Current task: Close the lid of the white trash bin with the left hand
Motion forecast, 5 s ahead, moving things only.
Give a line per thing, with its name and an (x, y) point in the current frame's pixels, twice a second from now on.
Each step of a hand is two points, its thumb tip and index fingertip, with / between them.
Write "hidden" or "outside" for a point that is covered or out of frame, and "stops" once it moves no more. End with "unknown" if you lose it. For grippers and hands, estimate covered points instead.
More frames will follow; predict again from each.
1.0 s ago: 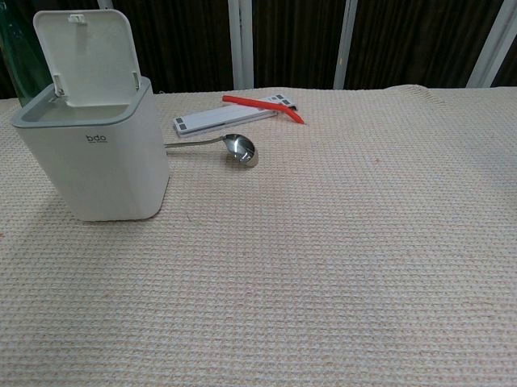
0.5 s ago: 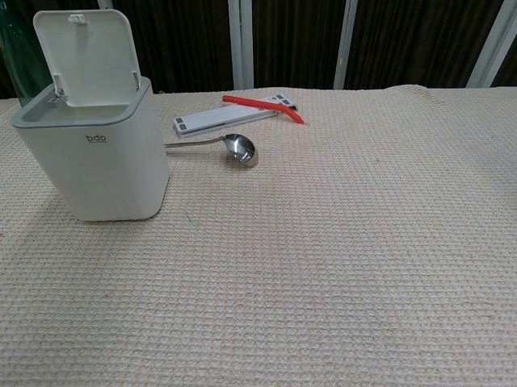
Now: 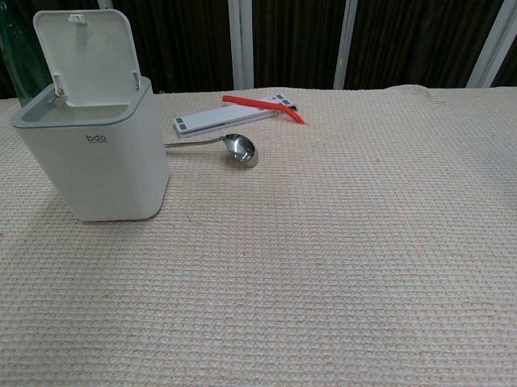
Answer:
white trash bin lid: (90, 57) (90, 57) (90, 57) (90, 57) (90, 57) (83, 59) (74, 72) (80, 98) (83, 100) stops
left hand: outside outside outside outside (78, 28)/(63, 24) (59, 31)/(54, 29) (18, 58)/(45, 57) (2, 102)/(45, 102) (9, 112)/(56, 109) (13, 113)/(58, 108) outside

